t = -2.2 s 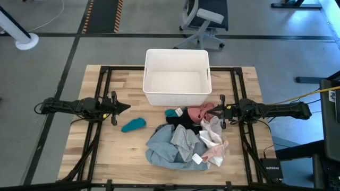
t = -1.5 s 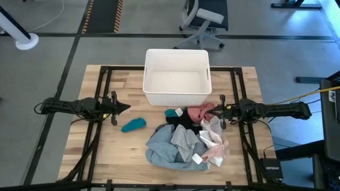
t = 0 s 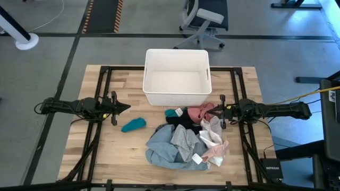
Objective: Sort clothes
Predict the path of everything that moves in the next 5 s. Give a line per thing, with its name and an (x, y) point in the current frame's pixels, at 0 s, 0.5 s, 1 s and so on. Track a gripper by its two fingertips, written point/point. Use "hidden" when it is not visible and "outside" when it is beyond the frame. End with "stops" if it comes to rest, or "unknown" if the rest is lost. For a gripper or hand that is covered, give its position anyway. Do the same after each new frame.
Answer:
robot's left gripper: (131, 107)/(131, 107) (130, 104)/(130, 104) (124, 100)/(124, 100) stops
robot's right gripper: (206, 113)/(206, 112) (206, 113)/(206, 112) (206, 111)/(206, 110) (211, 106)/(210, 105) (205, 106)/(204, 106) (202, 114)/(201, 113) (201, 134)/(201, 133) (200, 143)/(199, 140) (211, 143)/(209, 134) (207, 145)/(205, 136) (210, 141)/(209, 139)

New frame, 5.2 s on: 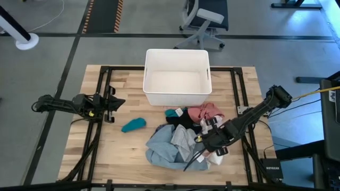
white cloth: (212, 145) (207, 131) (202, 109) (201, 97) (195, 83) (189, 62) (185, 63) (181, 76) (179, 82) (179, 84) (179, 84)
peach pink garment with tag: (213, 150) (211, 137) (208, 130) (205, 129) stops
robot's right gripper: (210, 138)/(210, 137) (208, 123)/(208, 122) (205, 99)/(205, 99) (207, 95)/(207, 94) (198, 76)/(198, 75) (192, 50)/(193, 49) (187, 61)/(187, 60) (185, 75)/(185, 74) (183, 81)/(182, 78) (188, 85)/(186, 77) (192, 111)/(189, 103)

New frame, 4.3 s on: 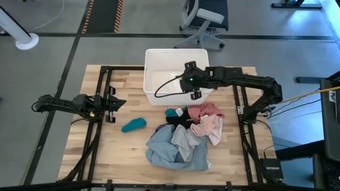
peach pink garment with tag: (204, 126) (204, 126) (204, 126) (204, 126) (204, 126) (204, 126) (203, 126) (200, 109) (198, 90) (199, 77) (199, 78)
robot's left gripper: (127, 102)/(127, 102) (127, 102)/(127, 102) (127, 102)/(127, 102) (129, 104)/(129, 104) (132, 107)/(132, 107) (133, 109)/(133, 109) (133, 109)/(133, 109) (134, 112)/(134, 112) (132, 113)/(132, 113) stops
robot's right gripper: (186, 84)/(184, 76) (190, 98)/(187, 90) (202, 125)/(199, 117) (213, 135)/(210, 128) (209, 135)/(207, 128) (205, 130)/(204, 125) (206, 123)/(206, 122) (201, 106)/(201, 106) (204, 72)/(204, 71) (201, 62)/(202, 61) (202, 62)/(204, 53)

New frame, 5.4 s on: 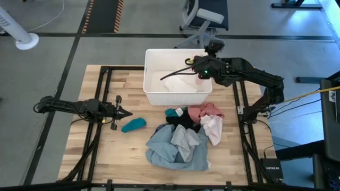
peach pink garment with tag: (199, 79) (190, 94) (186, 97) (186, 97) (186, 97) (186, 97) (186, 97) (186, 97) (186, 97) (186, 95) (185, 85)
robot's right gripper: (202, 56)/(204, 47) (200, 79)/(199, 69) (199, 97)/(197, 87) (190, 104)/(187, 97) (183, 105)/(181, 99) (185, 97)/(184, 93) (184, 84)/(182, 79) (179, 91)/(177, 83) (184, 100)/(181, 93) (180, 93)/(180, 93) (185, 70)/(185, 70)

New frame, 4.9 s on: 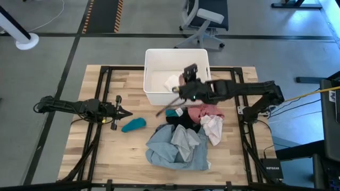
robot's right gripper: (184, 74)/(184, 74) (190, 67)/(190, 62) (196, 86)/(195, 78) (203, 111)/(200, 103) (205, 119)/(203, 111) (210, 126)/(207, 118) (214, 129)/(211, 122) stops

